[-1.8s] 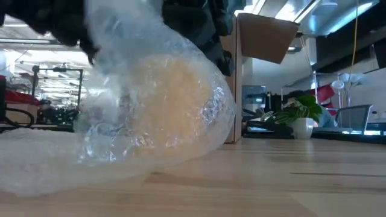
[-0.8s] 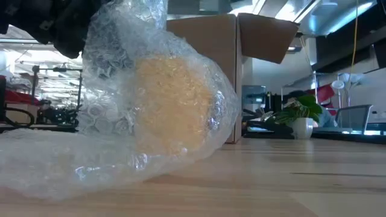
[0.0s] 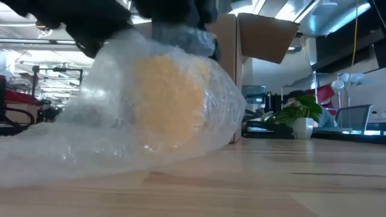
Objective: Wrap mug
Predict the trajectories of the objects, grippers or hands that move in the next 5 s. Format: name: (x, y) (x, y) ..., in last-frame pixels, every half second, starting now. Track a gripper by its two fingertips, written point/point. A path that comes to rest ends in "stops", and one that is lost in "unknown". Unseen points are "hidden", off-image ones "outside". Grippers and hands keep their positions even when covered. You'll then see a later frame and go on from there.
yellow mug: (169, 105) (168, 106) (153, 103) (147, 101) (144, 99) (143, 100) (143, 100) (142, 100) (142, 99) (145, 96) (159, 101)
clear bubble wrap sheet: (128, 117) (121, 119) (101, 104) (97, 98) (93, 95) (94, 94) (95, 93) (95, 92) (106, 100) (113, 108) (109, 117)
left gripper: (112, 60)/(130, 39) (60, 78)/(53, 70) (35, 77)/(42, 59) (36, 60)/(54, 43) (37, 48)/(64, 33) (48, 48)/(70, 32) (59, 48)/(76, 31) (70, 48)/(82, 31) (56, 54)/(68, 35) (45, 65)/(53, 43) outside
right gripper: (169, 63)/(203, 68) (166, 83)/(184, 84) (151, 73)/(170, 75) (148, 66)/(169, 68) (145, 60)/(168, 63) (147, 45)/(173, 48) (150, 30)/(177, 33) (152, 14)/(182, 18) (148, 21)/(174, 24) (148, 51)/(170, 53) (159, 79)/(177, 80)

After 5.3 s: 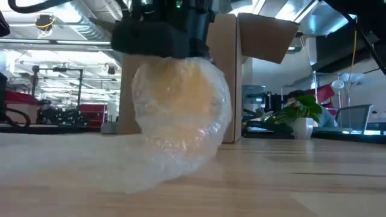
yellow mug: (177, 108) (173, 107) (170, 107) (164, 109) (158, 108) (153, 107) (148, 106) stops
clear bubble wrap sheet: (127, 138) (126, 138) (124, 137) (120, 135) (122, 122) (124, 107) (127, 92) (130, 90) (132, 90) (130, 89) (125, 88)
left gripper: outside outside outside outside outside outside (96, 50)/(104, 35) (99, 53)/(108, 38) (99, 55)/(109, 41) (91, 50)/(103, 35) (73, 55)/(85, 38)
right gripper: (176, 95)/(190, 95) (170, 92)/(186, 92) (167, 91)/(182, 92) (159, 95)/(175, 96) (155, 86)/(175, 88) (153, 75)/(176, 78) (150, 64)/(178, 68) (153, 38)/(197, 33) outside outside (150, 72)/(182, 77)

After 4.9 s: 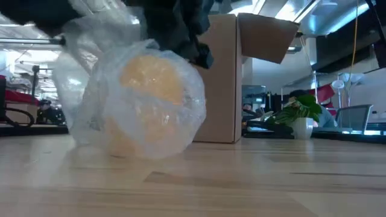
yellow mug: (145, 107) (145, 106) (139, 104) (139, 104) (139, 104) (141, 104) (147, 101) (144, 101) (141, 102) stops
clear bubble wrap sheet: (127, 87) (119, 89) (125, 87) (128, 87) (130, 87) (132, 87) (143, 88) (142, 88) (144, 88) (151, 93) (159, 95)
left gripper: (81, 42)/(95, 26) (40, 105)/(45, 87) (60, 55)/(75, 39) (80, 63)/(95, 46) (89, 63)/(105, 46) (87, 49)/(103, 33) (63, 46)/(79, 30) (31, 79)/(49, 57) (56, 113)/(64, 85) (75, 78)/(87, 50) (81, 71)/(94, 44)
right gripper: (152, 71)/(186, 77) (144, 76)/(166, 78) (145, 70)/(168, 72) (143, 58)/(176, 62) (146, 28)/(193, 28) (145, 45)/(179, 51) (154, 66)/(173, 68) (151, 66)/(170, 68) (148, 65)/(168, 68) (150, 61)/(170, 63) (153, 48)/(186, 49)

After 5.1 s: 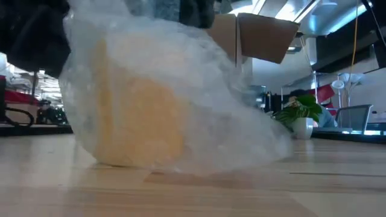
yellow mug: (139, 101) (140, 101) (142, 101) (146, 102) (141, 102) (116, 101) (114, 101) (119, 101) (134, 104) (141, 104) (130, 101)
clear bubble wrap sheet: (160, 95) (161, 95) (163, 95) (168, 95) (151, 93) (114, 88) (112, 86) (119, 86) (134, 89) (140, 99) (132, 98)
left gripper: (81, 72)/(94, 45) (82, 72)/(94, 46) (84, 72)/(96, 46) (86, 71)/(99, 46) (71, 65)/(86, 41) (73, 47)/(88, 29) (78, 51)/(93, 33) (85, 59)/(101, 40) (100, 63)/(115, 46) (60, 46)/(70, 34) (54, 46)/(67, 32)
right gripper: (154, 45)/(190, 46) outside outside (152, 25)/(186, 30) (148, 40)/(178, 43) (128, 46)/(157, 49) (141, 43)/(183, 46) outside (138, 41)/(179, 47) (148, 72)/(176, 75) (142, 61)/(170, 64)

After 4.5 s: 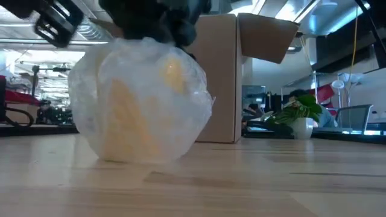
yellow mug: (141, 104) (130, 101) (118, 98) (116, 96) (118, 96) (124, 96) (127, 95) (133, 94) (140, 93) (140, 93) (148, 93)
clear bubble wrap sheet: (140, 99) (132, 98) (125, 96) (133, 96) (150, 98) (160, 97) (170, 96) (177, 96) (184, 95) stops
left gripper: (60, 46)/(70, 34) (54, 46)/(67, 32) (47, 46)/(64, 29) (43, 49)/(61, 30) (40, 54)/(57, 34) (43, 52)/(62, 34) (46, 46)/(69, 27) (57, 66)/(74, 33) (69, 86)/(80, 39) (70, 50)/(87, 30) (70, 51)/(88, 30)
right gripper: (148, 72)/(176, 75) (142, 61)/(170, 64) (135, 50)/(165, 53) (134, 46)/(164, 49) (135, 46)/(165, 49) (137, 43)/(169, 46) (139, 39)/(170, 42) (143, 37)/(173, 40) (147, 34)/(176, 37) (147, 33)/(176, 36) (150, 28)/(179, 31)

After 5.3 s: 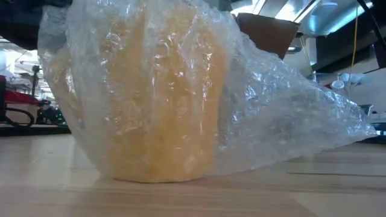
yellow mug: (152, 92) (155, 92) (163, 92) (161, 87) (133, 79) (118, 92) (113, 100) (111, 102) (110, 102) (106, 101) (93, 101)
clear bubble wrap sheet: (183, 93) (185, 93) (191, 93) (189, 86) (165, 75) (143, 88) (135, 99) (132, 102) (130, 101) (125, 100) (109, 100)
left gripper: (70, 51)/(88, 30) (73, 51)/(90, 30) (77, 49)/(95, 29) (75, 49)/(93, 28) (63, 51)/(82, 29) (71, 48)/(92, 29) (72, 53)/(97, 36) (64, 58)/(87, 38) (49, 61)/(68, 38) (30, 67)/(44, 41) (12, 118)/(10, 48)
right gripper: (152, 26)/(181, 29) (155, 24)/(184, 27) (161, 22)/(190, 25) (156, 19)/(186, 20) (133, 24)/(162, 24) (126, 52)/(154, 57) (124, 41)/(177, 36) (126, 42)/(185, 35) (130, 56)/(178, 56) (130, 65)/(170, 71) (96, 23)/(173, 31)

